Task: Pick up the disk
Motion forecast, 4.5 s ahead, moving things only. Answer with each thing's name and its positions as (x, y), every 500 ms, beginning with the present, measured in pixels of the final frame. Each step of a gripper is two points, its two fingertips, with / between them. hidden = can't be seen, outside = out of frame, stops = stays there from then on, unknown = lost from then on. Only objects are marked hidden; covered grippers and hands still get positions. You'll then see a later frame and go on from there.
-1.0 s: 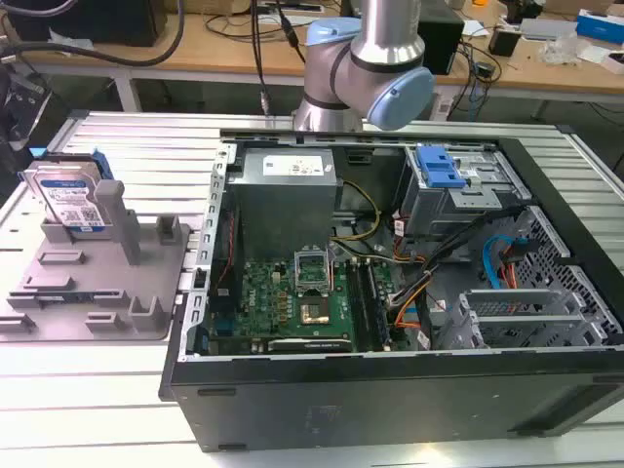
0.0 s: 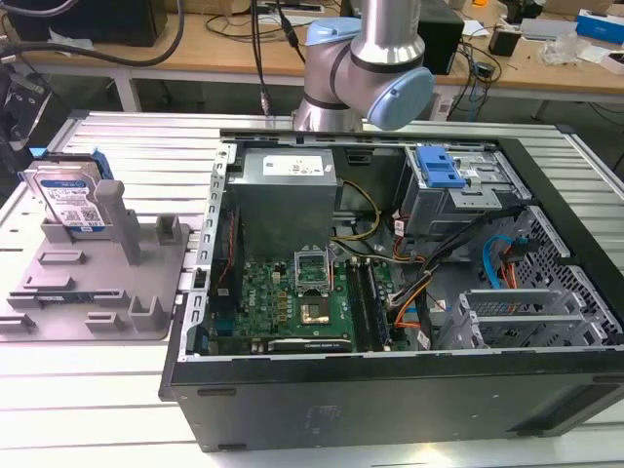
black robot gripper: (19, 177)/(25, 166) (20, 177)/(26, 166) (23, 176)/(29, 165) (33, 169)/(37, 162) (39, 165)/(40, 160) (40, 163)/(42, 158) (39, 162)/(42, 157) stops

